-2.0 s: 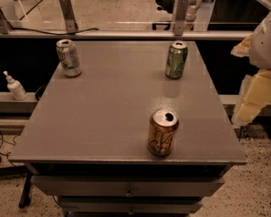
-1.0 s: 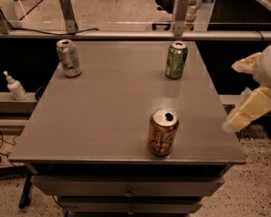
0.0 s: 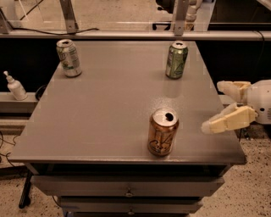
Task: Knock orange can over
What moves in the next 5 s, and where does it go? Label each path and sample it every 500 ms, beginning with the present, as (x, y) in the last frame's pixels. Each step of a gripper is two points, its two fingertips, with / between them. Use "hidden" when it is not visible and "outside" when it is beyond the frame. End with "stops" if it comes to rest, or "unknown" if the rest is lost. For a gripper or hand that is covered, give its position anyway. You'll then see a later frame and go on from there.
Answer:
orange can: (163, 132) (163, 132) (163, 132) (163, 132) (163, 132) (164, 128) (166, 117) (172, 102) (171, 92) (167, 88) (163, 92)
robot gripper: (218, 85)/(203, 128) (203, 85)/(188, 136) (189, 84)/(174, 143) (173, 90)/(158, 154) (163, 97)/(149, 157) (159, 103)/(147, 149) (161, 104)/(153, 131) (167, 90)/(162, 117) (165, 83)/(166, 107) (162, 80)/(166, 104) (157, 84)/(163, 109)

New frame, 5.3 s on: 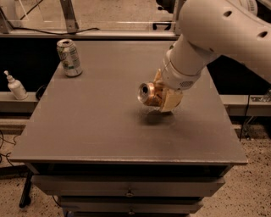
orange can: (160, 94) (157, 103) (158, 107) (158, 106) (158, 113) (162, 118) (164, 121) stops
robot gripper: (154, 86)/(161, 111) (150, 95)/(161, 121) (150, 98)/(163, 124) (148, 93)/(165, 123) (145, 85)/(173, 131) (144, 82)/(178, 133) (143, 85)/(181, 137) (144, 90)/(184, 141) (148, 92)/(189, 141) (165, 86)/(205, 137) (189, 79)/(226, 133)

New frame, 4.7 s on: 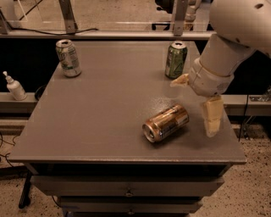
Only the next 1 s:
robot gripper: (171, 85)/(211, 136) (202, 75)/(235, 130) (241, 62)/(263, 122)

